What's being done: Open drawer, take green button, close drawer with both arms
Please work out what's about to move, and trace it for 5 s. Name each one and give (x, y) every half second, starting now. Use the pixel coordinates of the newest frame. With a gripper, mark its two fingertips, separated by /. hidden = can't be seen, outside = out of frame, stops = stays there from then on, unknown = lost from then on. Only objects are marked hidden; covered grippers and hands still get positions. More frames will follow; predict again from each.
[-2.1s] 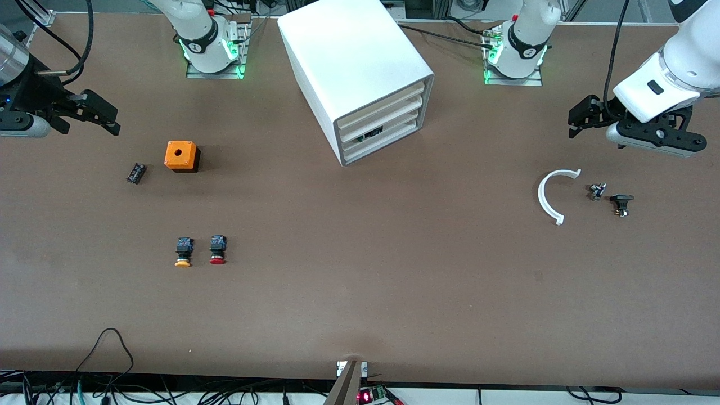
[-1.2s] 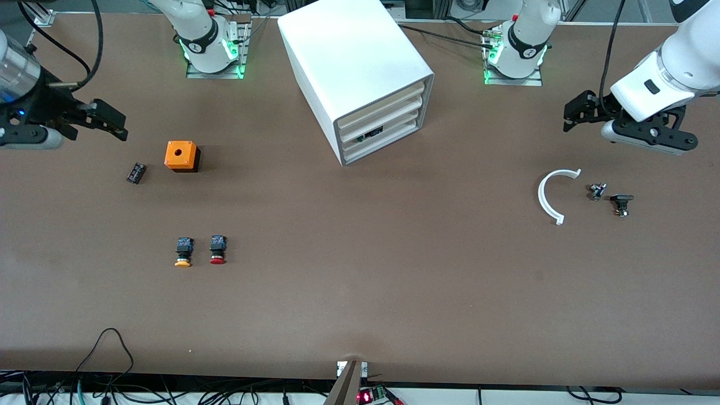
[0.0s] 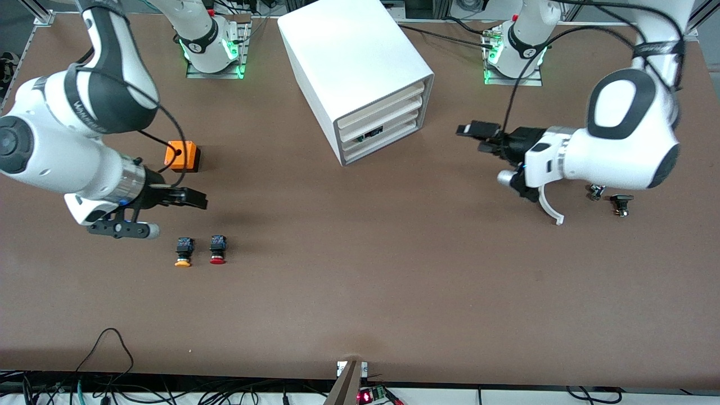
white drawer: (360, 106) (360, 106) (360, 106) (360, 106) (360, 106) (360, 106) (360, 106) (368, 118) (381, 136) (395, 158) (397, 161)
green button: (369, 135) (369, 135) (369, 135) (369, 135) (369, 135) (369, 135) (369, 135) (377, 149) (391, 170) (405, 193) (404, 195)
robot's left gripper: (457, 131)/(476, 146) (398, 142)/(414, 158) (403, 133)/(413, 149) (404, 127)/(409, 138) (402, 126)/(405, 137) (396, 120)/(398, 128) (394, 121)/(395, 123) (404, 138)/(405, 140) (419, 163)/(420, 166) (431, 182)/(432, 185) (441, 177)/(444, 189)
robot's right gripper: (169, 202)/(204, 205) (215, 198)/(250, 208) (250, 195)/(282, 211) (277, 195)/(305, 217) (299, 196)/(324, 221) (315, 197)/(336, 225) (327, 198)/(346, 227) (339, 196)/(357, 225) (366, 179)/(385, 206) (382, 175)/(400, 200) (395, 182)/(412, 206)

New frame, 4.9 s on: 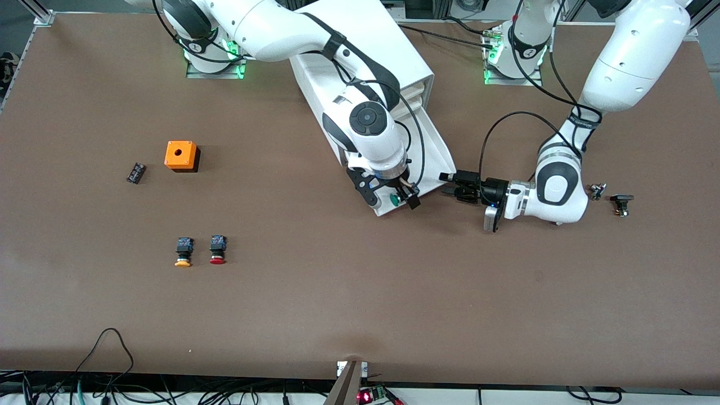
green button: (404, 195) (404, 195) (405, 197) (364, 209) (323, 221) (275, 233) (253, 246) stops
robot's left gripper: (439, 178)/(441, 189) (452, 175)/(454, 186) (467, 171)/(476, 178) (476, 169)/(495, 171) (472, 163)/(507, 166) (497, 187)/(535, 187) (458, 219)/(490, 208) (430, 224)/(456, 211) (416, 211)/(441, 198) (411, 206)/(436, 194) (405, 194)/(431, 182)
robot's right gripper: (394, 181)/(411, 204) (399, 184)/(416, 206) (405, 191)/(413, 201) (393, 195)/(401, 206) (338, 211)/(350, 219) (262, 229)/(277, 230) (247, 244)/(259, 244) (243, 243)/(255, 244) (226, 248)/(251, 251) (185, 248)/(217, 252) (132, 222)/(170, 227)

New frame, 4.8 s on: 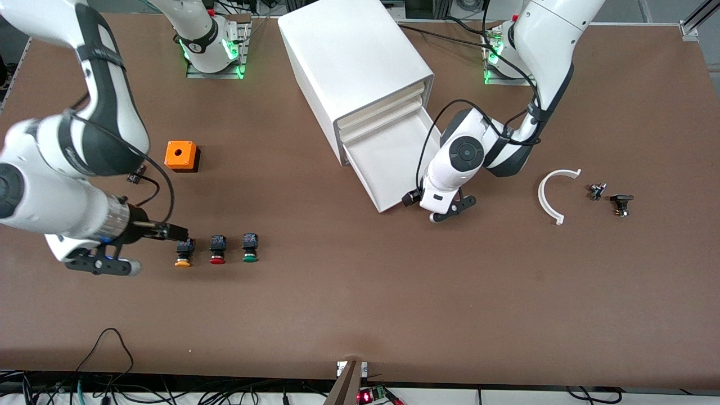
white drawer: (395, 156) (382, 138) (370, 120) (363, 110) stops
robot's left gripper: (409, 202)/(434, 189) (394, 181)/(420, 170) (381, 164)/(407, 152) (372, 151)/(398, 139) (371, 146)/(397, 135) (380, 149)/(408, 136) (410, 161)/(442, 150) (441, 166)/(477, 158) (480, 164)/(520, 165) (557, 157)/(598, 167) (578, 146)/(621, 157)
robot's right gripper: (148, 233)/(184, 238) (103, 199)/(143, 204) (62, 141)/(107, 145) (54, 118)/(99, 122) (56, 117)/(100, 123) (60, 118)/(106, 122) stops

